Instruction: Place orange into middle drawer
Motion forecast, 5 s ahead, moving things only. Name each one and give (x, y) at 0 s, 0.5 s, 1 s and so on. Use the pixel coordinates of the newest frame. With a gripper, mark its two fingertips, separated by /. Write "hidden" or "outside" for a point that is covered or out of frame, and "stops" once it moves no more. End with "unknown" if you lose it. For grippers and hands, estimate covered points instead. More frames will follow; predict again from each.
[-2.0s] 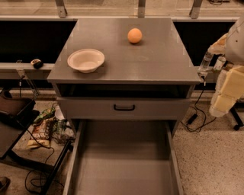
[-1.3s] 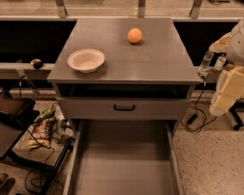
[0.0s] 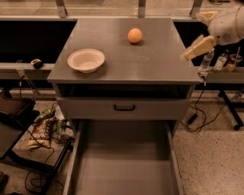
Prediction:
robot gripper with yellow fingers: (183, 58)/(197, 16) (172, 48)/(189, 13) (164, 44)/(183, 13) (157, 42)/(177, 14) (150, 41)/(171, 15) (142, 40)/(165, 17) (135, 40)/(159, 19) (129, 41)/(154, 23) (125, 41)/(150, 24) (124, 41)/(145, 27) (125, 40)/(138, 30)

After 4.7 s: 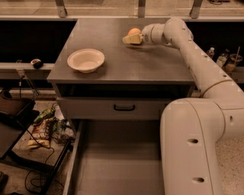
orange: (135, 35) (135, 35) (138, 31) (143, 25) (149, 19) hidden hidden (185, 55) (188, 83) (185, 83) (179, 101)
robot gripper with yellow fingers: (124, 40)/(143, 29) (126, 39)/(136, 31) (130, 35)/(138, 28) (134, 30)/(143, 22) (139, 24)/(148, 16) (159, 4)/(168, 0) (169, 23)/(179, 17) (171, 60)/(182, 50) (173, 86)/(184, 77) (171, 87)/(182, 77) (166, 106)/(177, 95)

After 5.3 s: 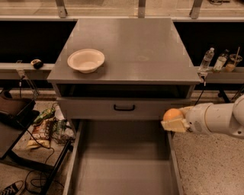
orange: (174, 118) (170, 135) (164, 143) (158, 147) (152, 150) (142, 157) (135, 162) (132, 167) (131, 168) (130, 169) (129, 174)
robot gripper with yellow fingers: (162, 125)/(172, 113) (160, 141)/(169, 130) (155, 149)/(164, 138) (150, 153)/(158, 141) (144, 156)/(152, 145) (135, 164)/(142, 153) (128, 168)/(135, 158) (125, 173)/(132, 163) (124, 174)/(131, 164) (124, 175)/(131, 165) (122, 177)/(132, 164)

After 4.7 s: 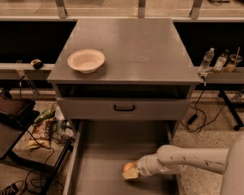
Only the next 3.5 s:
orange: (130, 169) (128, 177) (126, 184) (124, 182) (126, 183) (126, 181) stops
robot gripper with yellow fingers: (124, 176)/(130, 166) (121, 178)/(133, 162) (119, 181)/(136, 159) (123, 179)/(141, 157) (133, 172)/(153, 149) (143, 159)/(164, 134) (147, 148)/(170, 122) (151, 141)/(174, 114)

